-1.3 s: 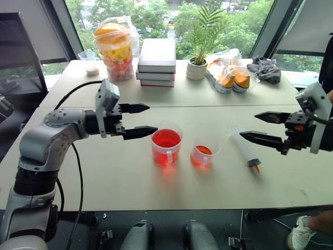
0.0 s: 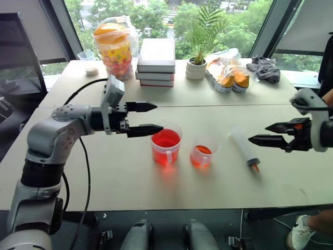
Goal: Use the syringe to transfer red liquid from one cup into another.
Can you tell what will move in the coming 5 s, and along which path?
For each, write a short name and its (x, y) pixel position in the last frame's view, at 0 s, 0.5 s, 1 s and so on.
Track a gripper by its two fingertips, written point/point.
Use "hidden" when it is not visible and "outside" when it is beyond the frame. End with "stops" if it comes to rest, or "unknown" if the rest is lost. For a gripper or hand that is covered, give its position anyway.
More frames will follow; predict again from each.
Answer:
clear plastic syringe: (245, 147) (247, 146) (249, 146) (206, 86) (177, 94) (168, 116) (168, 118) (169, 115) (169, 113) (168, 107) (189, 79)
left gripper: (158, 106)/(164, 128) (157, 105)/(165, 126) (157, 103)/(164, 123) (154, 92)/(161, 113) (153, 88)/(159, 110) (163, 87)/(168, 106) (172, 90)/(175, 99) (174, 88)/(176, 92) (174, 82)/(176, 86) (164, 78)/(167, 89) (159, 81)/(162, 98)
right gripper: (265, 129)/(248, 139) (252, 132)/(239, 139) (242, 140)/(235, 144) (206, 77)/(192, 85) (179, 84)/(165, 94) (169, 107)/(158, 118) (168, 109)/(157, 120) (169, 107)/(158, 118) (170, 105)/(159, 116) (168, 102)/(157, 113) (190, 76)/(175, 85)

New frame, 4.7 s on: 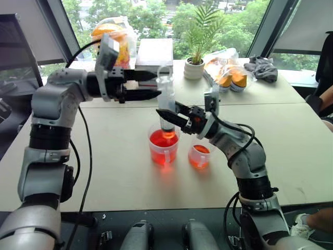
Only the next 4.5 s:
clear plastic syringe: (166, 104) (204, 63) (212, 106) (209, 109) (209, 111) (207, 117) (210, 117) (227, 83) (255, 120) (252, 145)
left gripper: (158, 76)/(162, 93) (159, 84)/(163, 102) (195, 71)/(198, 89) (224, 69)/(227, 80) (224, 77)/(225, 81) (221, 85)/(222, 90) (209, 82)/(212, 99) (173, 86)/(178, 106) (166, 97)/(171, 119) (162, 105)/(167, 127)
right gripper: (168, 99)/(156, 110) (206, 60)/(188, 68) (213, 102)/(199, 110) (211, 105)/(196, 114) (210, 105)/(196, 114) (208, 106)/(194, 115) (212, 107)/(197, 116) (230, 75)/(214, 82) (250, 113)/(242, 115) (245, 138)/(237, 142)

